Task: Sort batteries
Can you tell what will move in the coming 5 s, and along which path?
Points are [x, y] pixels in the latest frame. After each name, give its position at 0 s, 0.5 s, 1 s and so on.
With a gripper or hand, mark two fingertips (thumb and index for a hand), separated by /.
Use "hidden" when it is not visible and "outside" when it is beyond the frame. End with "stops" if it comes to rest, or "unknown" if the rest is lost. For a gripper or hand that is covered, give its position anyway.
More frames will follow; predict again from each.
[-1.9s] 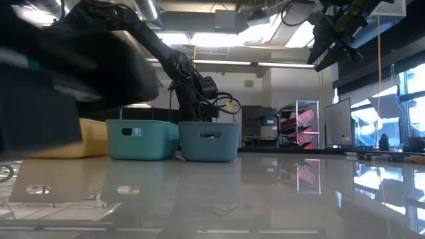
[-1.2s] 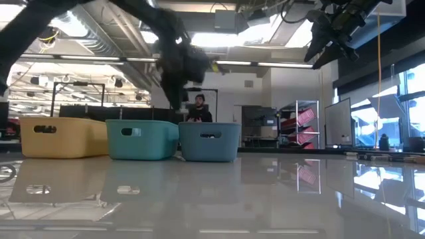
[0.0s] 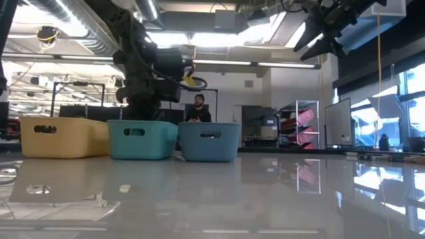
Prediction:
robot's left gripper: [152, 144]/[151, 144] [152, 145]/[150, 144] [165, 114]/[160, 113] [186, 112]/[190, 110] [196, 139]/[198, 138] [196, 145]/[198, 144] [197, 154]/[199, 153] [194, 157]/[194, 157] [185, 144]/[185, 144] [170, 109]/[170, 108] [148, 119]/[147, 118]

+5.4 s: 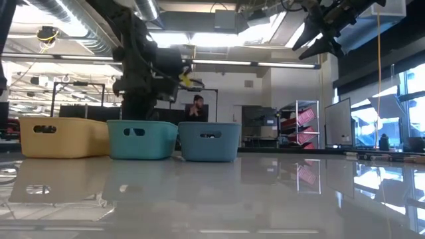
robot's left gripper: [144, 142]/[143, 142] [143, 149]/[142, 148] [148, 135]/[145, 133] [171, 94]/[170, 93] [180, 85]/[183, 82] [194, 96]/[197, 92] [194, 102]/[197, 99] [200, 100]/[206, 97] [199, 101]/[204, 99] [189, 113]/[193, 110] [204, 135]/[204, 134]
robot's right gripper: [292, 50]/[298, 59] [292, 50]/[298, 59] [292, 50]/[298, 59] [292, 50]/[298, 59] [283, 53]/[289, 61] [257, 68]/[262, 77] [253, 83]/[258, 91] [263, 84]/[266, 93] [260, 87]/[264, 95] [257, 95]/[263, 103] [259, 96]/[265, 104]

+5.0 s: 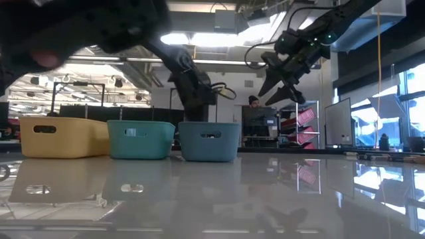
human hand on the left: [20, 27]/[50, 61] [66, 23]/[98, 69] [74, 44]/[103, 98] outside outside outside outside outside outside outside outside
robot's left gripper: [204, 135]/[204, 134] [214, 134]/[213, 133] [208, 145]/[206, 146] [211, 148]/[209, 150] [205, 157]/[205, 157] [203, 139]/[203, 139] [195, 112]/[194, 111] [207, 119]/[207, 117] [201, 142]/[201, 141] [198, 148]/[198, 145] [197, 140]/[197, 135]
robot's right gripper: [259, 96]/[265, 104] [261, 97]/[268, 106] [268, 101]/[275, 109] [268, 101]/[275, 109] [272, 101]/[279, 110] [272, 100]/[278, 109] [265, 96]/[270, 105] [270, 98]/[273, 106] stops

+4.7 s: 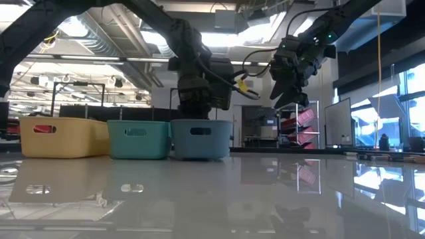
human hand on the left: outside outside outside outside [53, 37]/[62, 84] [52, 39]/[60, 92] [33, 76]/[44, 130] [58, 53]/[71, 105] [44, 63]/[57, 116] [25, 70]/[37, 124] outside
robot's left gripper: [199, 148]/[198, 143] [199, 125]/[199, 120] [200, 99]/[200, 94] [200, 99]/[203, 96] [203, 127]/[206, 124] [208, 136]/[211, 134] [206, 146]/[209, 145] [211, 144]/[214, 143] [211, 143]/[214, 142] [207, 147]/[209, 146] [202, 149]/[204, 148]

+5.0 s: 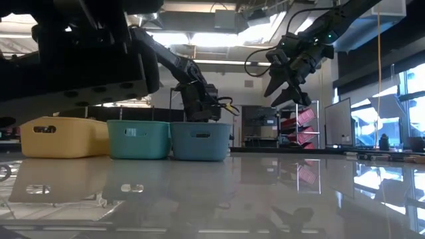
black battery: hidden hidden hidden hidden hidden [212, 90] [212, 103] hidden hidden hidden hidden
robot's left gripper: [202, 149]/[204, 148] [207, 149]/[210, 148] [206, 152]/[210, 152] [207, 152]/[208, 152] [203, 142]/[204, 142] [196, 102]/[196, 100] [199, 101]/[198, 99] [198, 133]/[198, 131] [196, 141]/[197, 138] [196, 123]/[194, 119] [213, 105]/[215, 104]
robot's right gripper: [265, 96]/[271, 105] [265, 96]/[271, 105] [267, 97]/[274, 107] [268, 98]/[275, 107] [269, 97]/[275, 107] [269, 98]/[275, 107] [271, 99]/[277, 108] [274, 100]/[280, 109] [274, 100]/[280, 109] [271, 99]/[277, 108] [270, 99]/[277, 108]

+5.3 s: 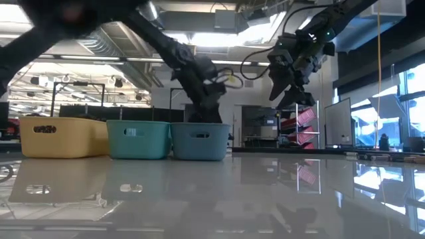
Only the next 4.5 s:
human hand on the left: [56, 0]/[73, 14] [70, 55]/[91, 106] outside outside outside outside outside outside outside outside
robot's left gripper: [219, 127]/[221, 127] [221, 141]/[224, 141] [216, 153]/[217, 153] [217, 153]/[218, 153] [217, 154]/[217, 154] [206, 129]/[206, 128] [188, 107]/[188, 105] [195, 118]/[195, 116] [191, 123]/[192, 118] [197, 99]/[200, 95]
robot's right gripper: [271, 100]/[277, 109] [272, 97]/[278, 106] [273, 99]/[279, 107] [273, 99]/[279, 107] [273, 97]/[279, 106] [274, 98]/[281, 106] [274, 98]/[280, 107] [274, 98]/[280, 106] [283, 98]/[286, 106] [284, 90]/[288, 98]

